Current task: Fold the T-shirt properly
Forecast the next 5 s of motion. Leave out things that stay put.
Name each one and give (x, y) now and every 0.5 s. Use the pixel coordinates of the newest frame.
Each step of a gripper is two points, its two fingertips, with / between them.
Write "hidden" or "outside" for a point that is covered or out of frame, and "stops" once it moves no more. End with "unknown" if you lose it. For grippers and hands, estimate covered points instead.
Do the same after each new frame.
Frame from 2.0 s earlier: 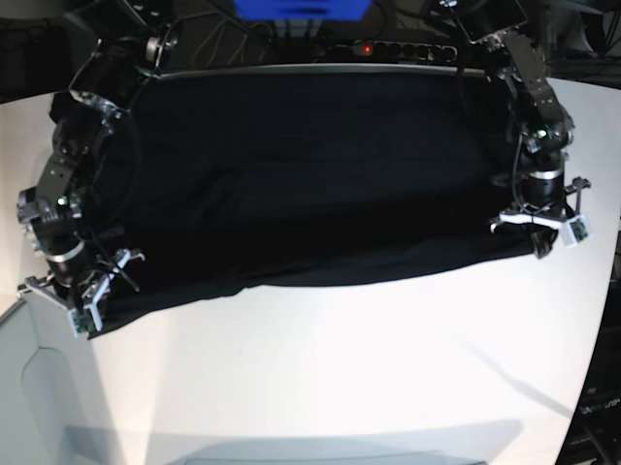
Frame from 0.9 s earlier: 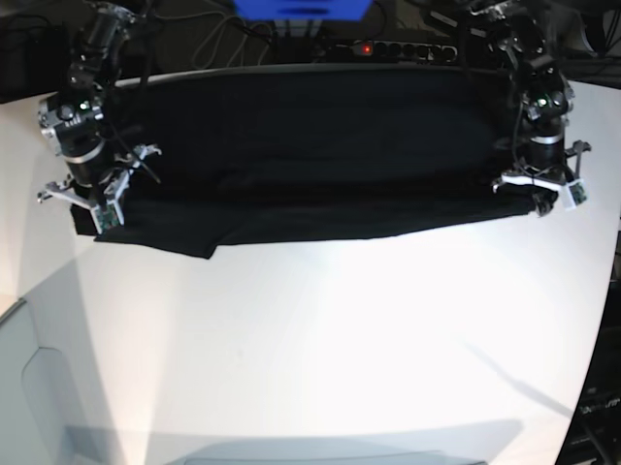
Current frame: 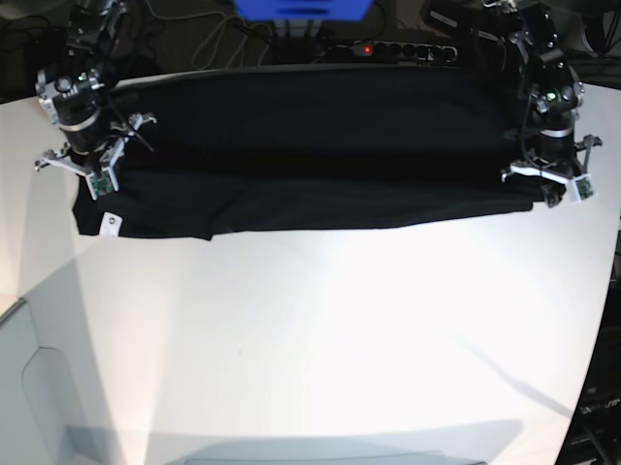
robot's left gripper: (551, 203)/(550, 204) (547, 195)/(546, 195) (538, 172)/(537, 172) (534, 159)/(533, 160) (536, 166)/(534, 166) (536, 166)/(535, 166) (536, 165)/(535, 166) (536, 164)/(534, 164) (546, 173)/(544, 173) (544, 171)/(543, 171) (540, 160)/(539, 160)
robot's right gripper: (113, 182)/(111, 182) (105, 179)/(104, 180) (105, 178)/(104, 179) (108, 173)/(106, 174) (108, 163)/(84, 174) (114, 191)/(89, 201) (123, 178)/(103, 185) (90, 173)/(88, 175) (103, 159)/(100, 160) (105, 182)/(84, 189) (141, 183)/(118, 191)

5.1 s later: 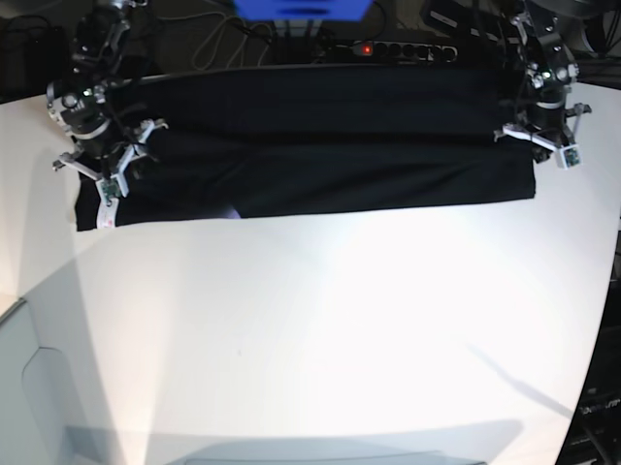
black T-shirt: (301, 142) (305, 145) (309, 147) (311, 154) (312, 164) (293, 169) (268, 173) (244, 177) (241, 176) (239, 175) (234, 175)
robot's left gripper: (540, 160)/(538, 160) (553, 145)/(522, 152) (541, 120)/(513, 130) (533, 135)/(518, 142) (530, 157)/(525, 159) (375, 187)/(368, 186) (283, 180)/(277, 177) (247, 181)/(242, 177) (257, 213)/(222, 188) (308, 180)/(274, 158) (233, 179)/(207, 148)
robot's right gripper: (141, 175)/(119, 184) (145, 173)/(124, 180) (154, 177)/(132, 185) (153, 181)/(132, 189) (150, 191)/(129, 198) (148, 195)/(128, 203) (148, 195)/(127, 203) (148, 195)/(127, 203) (148, 195)/(128, 203) (147, 198)/(127, 206) (135, 204)/(114, 213)

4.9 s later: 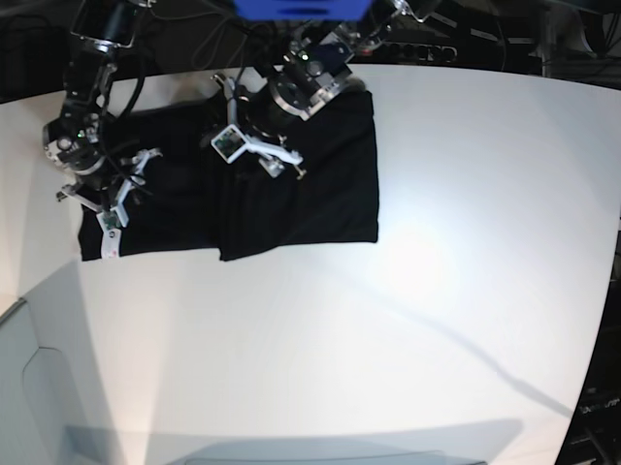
black T-shirt: (235, 175) (232, 175) (230, 174) (229, 174) (229, 174) (226, 176) (219, 177) (216, 177) (213, 177) (229, 179) (251, 181)
robot's left gripper: (232, 170)/(207, 138) (359, 242)/(318, 229) (515, 219)/(484, 228) (514, 219)/(482, 227) (513, 218)/(482, 227) (511, 213)/(480, 221) (510, 206)/(478, 214) (510, 207)/(478, 215) (508, 208)/(477, 216) (422, 208)/(389, 208) (391, 215)/(358, 212)
robot's right gripper: (141, 198)/(120, 207) (132, 219)/(105, 231) (177, 221)/(147, 233) (225, 182)/(198, 199) (139, 202)/(110, 213) (103, 202)/(78, 205) (97, 204)/(73, 203) (96, 206)/(92, 205) (83, 205)/(79, 205) (136, 236)/(131, 237) (229, 238)/(224, 241)

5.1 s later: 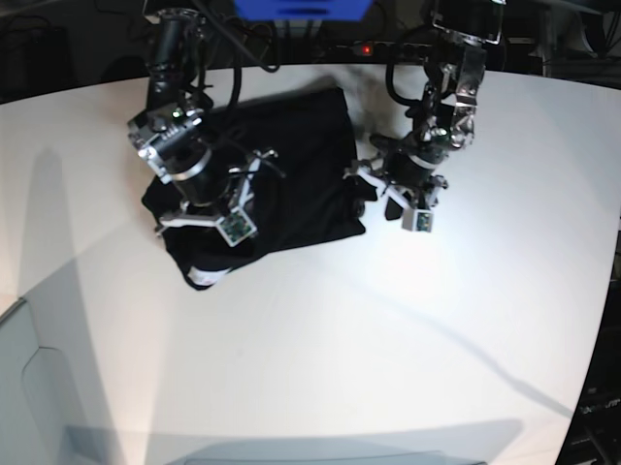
black T-shirt: (257, 182) (277, 183) (280, 180) (282, 179) (282, 180) (283, 180) (283, 180) (283, 180) (283, 180) (301, 185) (310, 189)
robot's left gripper: (385, 216)/(353, 212) (379, 220)/(346, 217) (472, 210)/(439, 213) (516, 212)/(484, 220) (515, 215)/(483, 222) (517, 218)/(485, 225) (522, 222)/(490, 230) (401, 226)/(368, 229) (367, 236)/(341, 238) (381, 231)/(378, 232) (398, 219)/(375, 225)
robot's right gripper: (247, 233)/(243, 237) (331, 193)/(328, 197) (331, 193)/(327, 199) (313, 221)/(287, 250) (221, 240)/(192, 262) (328, 146)/(311, 179) (300, 186)/(276, 216) (210, 223)/(180, 244) (210, 207)/(181, 228) (211, 202)/(181, 223) (214, 199)/(185, 220)

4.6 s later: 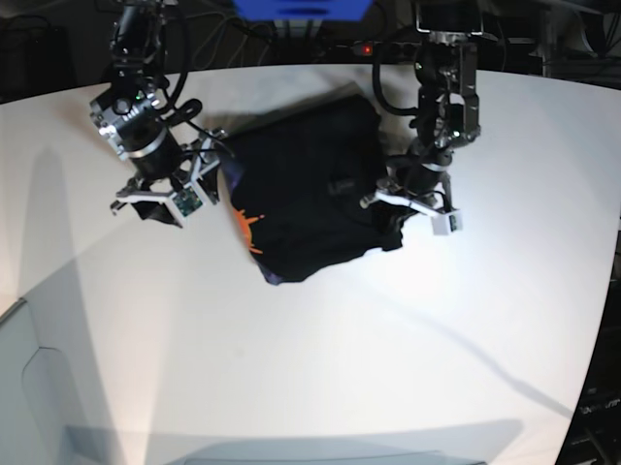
black T-shirt: (310, 189) (310, 189) (308, 193) (304, 199) (301, 204) (265, 201) (230, 198) (218, 201) (222, 208) (225, 212) (227, 213)
robot's left gripper: (386, 231)/(383, 232) (399, 215)/(376, 220) (385, 184)/(363, 190) (382, 176)/(361, 182) (365, 196)/(362, 196) (342, 250)/(338, 249) (244, 245)/(242, 241) (222, 240)/(221, 232) (243, 306)/(238, 285) (369, 351)/(354, 335) (482, 274)/(464, 269)
robot's right gripper: (212, 201)/(183, 222) (221, 199)/(192, 220) (232, 197)/(204, 220) (232, 197)/(204, 220) (228, 198)/(200, 220) (177, 210)/(147, 227) (148, 203)/(117, 216) (151, 197)/(119, 210) (137, 205)/(134, 207) (93, 222)/(91, 223) (133, 204)/(131, 204)

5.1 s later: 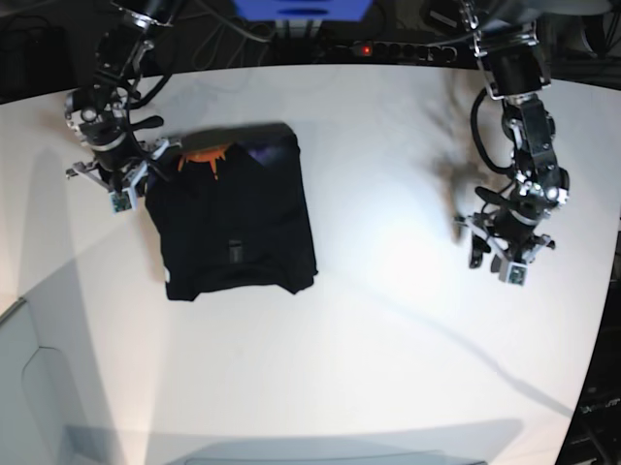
robot's left gripper: (489, 269)/(471, 264) (501, 267)/(483, 263) (499, 253)/(480, 248) (501, 258)/(482, 253) (499, 242)/(480, 237) (499, 240)/(481, 234) (518, 226)/(499, 222) (534, 205)/(514, 202) (510, 68)/(501, 67) outside (418, 0)/(418, 0)
robot's right gripper: (141, 195)/(139, 195) (144, 200)/(142, 201) (175, 184)/(174, 184) (165, 194)/(163, 194) (195, 173)/(193, 173) (276, 156)/(275, 157) (301, 149)/(299, 150) (246, 177)/(244, 178) (137, 85)/(135, 86) (164, 6)/(162, 6) outside

